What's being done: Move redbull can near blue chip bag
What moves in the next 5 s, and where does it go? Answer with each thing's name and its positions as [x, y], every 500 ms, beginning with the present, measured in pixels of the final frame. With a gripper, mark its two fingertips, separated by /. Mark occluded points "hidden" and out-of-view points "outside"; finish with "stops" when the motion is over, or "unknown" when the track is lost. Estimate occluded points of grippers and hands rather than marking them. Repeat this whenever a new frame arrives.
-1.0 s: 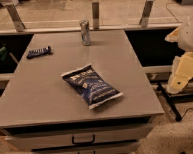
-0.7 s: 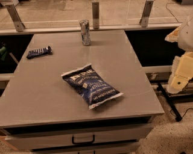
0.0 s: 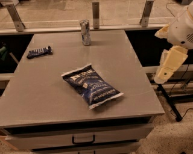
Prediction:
silver and blue Red Bull can: [85, 33] [85, 33] [85, 33] [85, 33] [85, 33] [85, 33] [85, 33] [85, 33] [85, 33] [87, 31] [87, 27]
yellow two-finger gripper: [158, 81]/[156, 35] [135, 69]/[138, 29] [116, 57]/[124, 20] [113, 56]/[122, 19] [104, 51]/[116, 17] [94, 45]/[107, 16] [83, 39]/[98, 15] [79, 37]/[94, 18] [78, 36]/[90, 22] [80, 32]/[86, 23] [81, 27]/[85, 22]

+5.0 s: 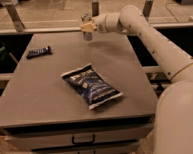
silver and blue Red Bull can: [87, 27] [85, 28] [84, 30] [85, 37] [89, 45] [93, 48] [95, 50] [95, 52] [95, 53] stops
yellow two-finger gripper: [81, 27]/[85, 22] [79, 28]/[82, 22] [78, 30]/[82, 24] [79, 37]/[83, 30] [82, 45]/[86, 38] [86, 49]/[91, 41] [89, 54]/[94, 41] [92, 59]/[96, 40] [94, 65]/[99, 38] [105, 55]/[113, 25] [120, 32]/[136, 0]

